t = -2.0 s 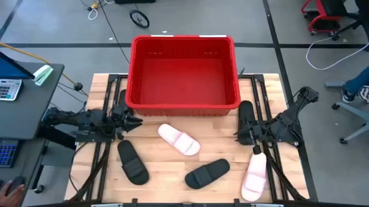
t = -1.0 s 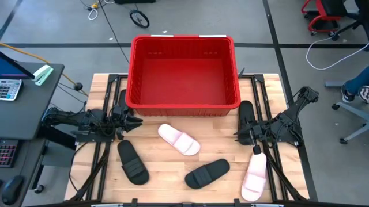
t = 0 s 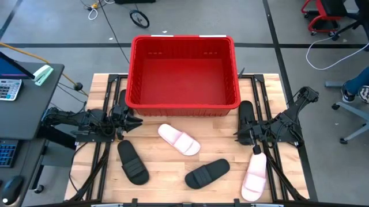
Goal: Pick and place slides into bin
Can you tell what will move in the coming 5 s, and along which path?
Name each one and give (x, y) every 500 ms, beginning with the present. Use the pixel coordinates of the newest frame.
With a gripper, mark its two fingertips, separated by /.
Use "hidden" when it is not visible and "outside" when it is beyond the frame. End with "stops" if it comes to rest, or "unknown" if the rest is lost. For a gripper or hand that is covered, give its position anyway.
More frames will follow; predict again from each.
robot's left gripper: (143, 120)/(142, 124) (143, 120)/(142, 123) (143, 120)/(142, 124) (143, 120)/(142, 124) (143, 119)/(142, 122) (133, 111)/(131, 113) (115, 100)/(111, 104) (121, 101)/(120, 106) (126, 118)/(125, 121) (132, 127)/(132, 130) (133, 127)/(132, 129)
robot's right gripper: (235, 141)/(233, 135) (235, 141)/(233, 135) (235, 141)/(233, 135) (235, 141)/(233, 135) (234, 139)/(233, 133) (234, 134)/(233, 130) (234, 134)/(233, 129) (261, 118)/(257, 111) (235, 136)/(231, 127) (219, 152)/(217, 144) (243, 153)/(245, 148)

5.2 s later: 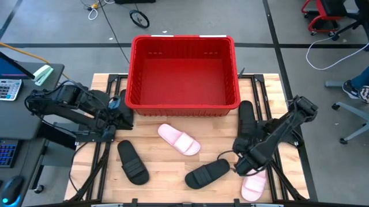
black slide sandal: (247, 122) (247, 122) (246, 121) (247, 119) (247, 119) (247, 117) (247, 115) (247, 113) (248, 110) (227, 140) (221, 116)
robot's right gripper: (247, 145)/(249, 140) (246, 136)/(249, 131) (244, 129)/(247, 124) (243, 129)/(246, 125) (242, 128)/(245, 124) (244, 128)/(247, 122) (243, 123)/(247, 118) (245, 118)/(248, 113) (245, 119)/(245, 118) (230, 140)/(230, 139) (217, 121)/(218, 121)

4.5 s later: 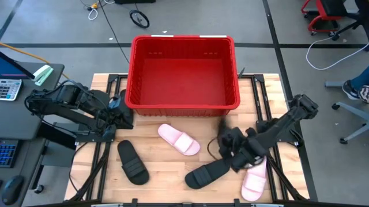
black slide sandal: (227, 140) (221, 116) (216, 91) (210, 67) (214, 75) (214, 75) (216, 78) stops
robot's left gripper: (133, 128)/(133, 129) (134, 127)/(133, 128) (139, 124)/(139, 125) (142, 117)/(142, 118) (143, 114)/(143, 114) (143, 114)/(143, 114) (143, 114)/(143, 114) (144, 119)/(144, 121) (148, 136)/(148, 141) (159, 139)/(159, 143) (156, 146)/(155, 150)
robot's right gripper: (230, 140)/(230, 139) (217, 121)/(218, 121) (223, 59)/(223, 59) (219, 65)/(219, 65) (224, 72)/(224, 72) (219, 75)/(221, 74) (216, 79)/(220, 75) (204, 93)/(208, 89) (214, 156)/(215, 151) (206, 181)/(212, 177) (200, 183)/(205, 179)

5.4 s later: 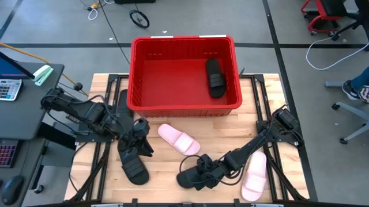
black slide sandal: (199, 174) (194, 156) (199, 130) (200, 126) (207, 123) (210, 120) (205, 114) (205, 112) (206, 110) (197, 87) (187, 66)
robot's left gripper: (152, 153)/(151, 157) (152, 162)/(150, 166) (171, 133)/(171, 141) (178, 115)/(179, 122) (178, 104)/(180, 111) (180, 107)/(180, 113) (184, 112)/(184, 119) (190, 117)/(190, 122) (191, 117)/(191, 118) (184, 100)/(184, 101) (174, 74)/(174, 74)
robot's right gripper: (197, 178)/(197, 178) (194, 158)/(194, 158) (199, 138)/(199, 138) (198, 131)/(198, 131) (208, 125)/(208, 125) (210, 126)/(210, 126) (206, 126)/(206, 125) (204, 120)/(204, 120) (205, 118)/(206, 115) (218, 113)/(218, 107) (224, 95)/(227, 90)

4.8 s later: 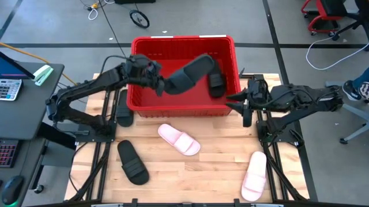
black slide sandal: (189, 75) (184, 52) (189, 62) (189, 67) (182, 70) (182, 69) (184, 71) (182, 76) (181, 81) stops
robot's left gripper: (175, 84)/(176, 85) (176, 65)/(177, 65) (180, 73)/(181, 73) (180, 73)/(181, 73) (181, 80)/(182, 79) (173, 78)/(174, 77) (178, 86)/(180, 85) (175, 93)/(181, 90) (172, 83)/(177, 81) (170, 78)/(170, 76) (136, 142)/(138, 144)
robot's right gripper: (224, 104)/(225, 98) (233, 76)/(239, 72) (241, 64)/(247, 62) (250, 53)/(257, 51) (240, 56)/(246, 53) (238, 59)/(244, 55) (237, 59)/(243, 56) (234, 62)/(239, 58) (230, 67)/(234, 62) (228, 71)/(232, 67) (222, 86)/(225, 83)

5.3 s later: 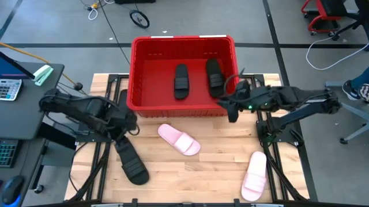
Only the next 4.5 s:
black slide sandal: (133, 163) (133, 163) (133, 163) (133, 163) (133, 164) (134, 166) (136, 169) (140, 174) (145, 163) (143, 92)
robot's left gripper: (124, 146)/(126, 151) (134, 158)/(135, 165) (128, 161)/(129, 165) (128, 165)/(129, 168) (130, 161)/(131, 164) (133, 163)/(134, 166) (136, 167)/(137, 170) (139, 171)/(139, 172) (143, 173)/(143, 173) (141, 97)/(141, 97)
robot's right gripper: (215, 103)/(218, 99) (206, 122)/(209, 118) (208, 133)/(209, 128) (208, 134)/(210, 129) (208, 134)/(210, 129) (208, 134)/(210, 129) (208, 134)/(210, 129) (208, 134)/(210, 129) (208, 134)/(210, 129) (204, 126)/(207, 122)

